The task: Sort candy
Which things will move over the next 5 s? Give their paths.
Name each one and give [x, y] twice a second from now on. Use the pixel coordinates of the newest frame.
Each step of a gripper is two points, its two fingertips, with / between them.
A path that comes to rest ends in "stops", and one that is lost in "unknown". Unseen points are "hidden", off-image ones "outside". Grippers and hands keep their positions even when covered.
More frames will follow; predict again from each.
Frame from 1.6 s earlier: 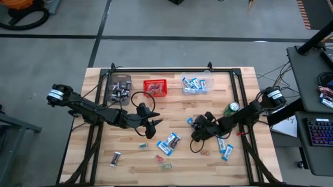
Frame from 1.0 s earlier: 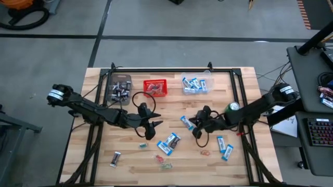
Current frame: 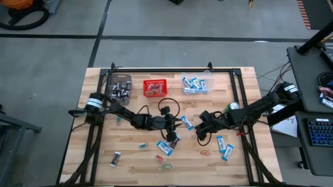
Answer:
blue and white candy bar: [187, 123] [187, 123] [187, 122] [186, 122] [186, 121] [186, 120] [186, 118] stops
robot's left gripper: [182, 121]/[182, 123] [183, 118]/[183, 120] [182, 118]/[182, 119] [181, 117]/[182, 118] [181, 117]/[181, 118] [179, 118]/[179, 119] [181, 120]/[181, 121] [186, 117]/[186, 118] [186, 115]/[186, 116] [185, 110]/[185, 111] [182, 109]/[182, 110]
robot's right gripper: [195, 128]/[195, 127] [191, 130]/[195, 127] [188, 128]/[194, 125] [184, 126]/[189, 124] [183, 126]/[188, 122] [187, 124]/[190, 118] [189, 121]/[191, 114] [190, 126]/[193, 120] [189, 125]/[192, 119] [188, 123]/[192, 117] [186, 121]/[189, 115]

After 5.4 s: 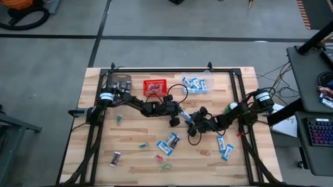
blue and white candy bar: [186, 116] [185, 116] [185, 116] [184, 116] [184, 116] [184, 115] [181, 115] [176, 120] [177, 121] [177, 121] [173, 122]
robot's left gripper: [181, 109]/[181, 110] [181, 110]/[181, 111] [181, 111]/[181, 112] [179, 107]/[179, 108] [173, 110]/[173, 111] [167, 129]/[167, 130] [166, 130]/[166, 131] [164, 125]/[164, 126] [174, 118]/[175, 119] [173, 118]/[173, 119] [169, 117]/[169, 118]
robot's right gripper: [186, 121]/[189, 116] [186, 121]/[189, 116] [186, 119]/[187, 117] [185, 116]/[185, 116] [181, 114]/[181, 114] [187, 114]/[187, 114] [180, 115]/[180, 115] [177, 116]/[177, 116] [184, 126]/[184, 125] [180, 125]/[182, 123] [180, 125]/[183, 122]

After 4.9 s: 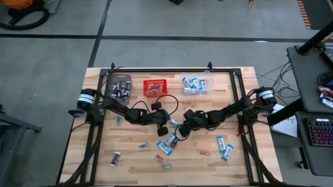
blue and white candy bar: [173, 123] [172, 122] [173, 122] [174, 122] [175, 122] [175, 122] [175, 122] [174, 121] [175, 119] [182, 102] [194, 87]
robot's left gripper: [170, 117]/[171, 119] [168, 117]/[168, 118] [168, 119]/[169, 120] [168, 119]/[169, 120] [168, 119]/[168, 120] [169, 119]/[170, 120] [170, 119]/[170, 120] [170, 119]/[170, 120] [171, 118]/[172, 119] [165, 117]/[165, 118] [160, 121]/[160, 122]
robot's right gripper: [180, 125]/[183, 122] [178, 126]/[181, 124] [178, 125]/[181, 123] [177, 125]/[180, 122] [176, 124]/[179, 120] [176, 124]/[178, 120] [175, 125]/[177, 121] [176, 125]/[177, 122] [176, 122]/[177, 122] [182, 106]/[182, 106] [200, 80]/[201, 80]

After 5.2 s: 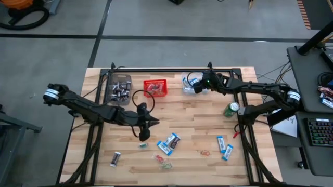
green candy in clear wrapper: [143, 145] [143, 145] hidden hidden hidden hidden hidden hidden hidden hidden [155, 88]
robot's left gripper: [159, 122]/[159, 123] [152, 130]/[152, 131] [145, 147]/[145, 149] [141, 147]/[142, 152] [140, 144]/[141, 151] [144, 139]/[144, 145] [147, 135]/[147, 136] [154, 98]/[154, 98] [150, 87]/[151, 89] [154, 92]/[156, 95] [160, 110]/[161, 114]
robot's right gripper: [199, 80]/[201, 79] [194, 84]/[198, 81] [188, 96]/[192, 92] [187, 101]/[190, 97] [187, 102]/[190, 98] [187, 105]/[190, 101] [188, 119]/[190, 114] [189, 122]/[190, 117] [189, 121]/[191, 115] [191, 123]/[194, 120] [210, 142]/[213, 139]

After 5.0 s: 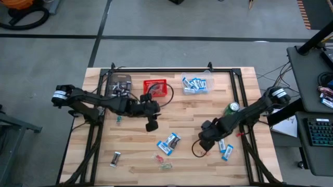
blue and white candy bar: [221, 144] hidden hidden hidden [188, 115] [194, 99] [198, 86] [198, 86] [198, 86] [197, 85] [194, 84]
robot's left gripper: [160, 110]/[161, 114] [158, 113]/[159, 117] [159, 113]/[160, 116] [159, 114]/[160, 118] [147, 119]/[149, 122] [129, 119]/[132, 121] [126, 123]/[129, 126] [125, 126]/[128, 129] [121, 126]/[125, 129] [120, 126]/[125, 129] [115, 124]/[119, 127]
robot's right gripper: [210, 142]/[213, 139] [221, 148]/[225, 144] [217, 147]/[221, 143] [210, 142]/[210, 142] [187, 115]/[187, 115] [200, 78]/[200, 77] [200, 80]/[200, 79] [199, 79]/[199, 79] [197, 78]/[198, 77] [193, 80]/[197, 77] [189, 85]/[193, 82]

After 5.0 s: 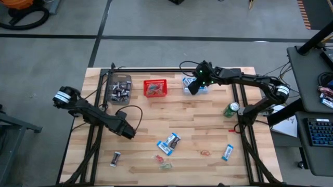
robot's left gripper: [115, 124]/[119, 127] [121, 126]/[121, 126] [142, 129]/[142, 129] [154, 131]/[154, 131] [123, 123]/[123, 123] [120, 121]/[122, 122] [117, 120]/[121, 122] [119, 121]/[122, 122] [127, 123]/[128, 123] [152, 101]/[152, 101] [159, 89]/[159, 90]
robot's right gripper: [189, 85]/[193, 82] [183, 90]/[186, 86] [179, 100]/[181, 95] [175, 121]/[176, 115] [175, 125]/[176, 119] [175, 125]/[176, 119] [176, 126]/[176, 120] [176, 127]/[176, 121] [176, 128]/[177, 122] [177, 130]/[177, 123] [177, 132]/[177, 125]

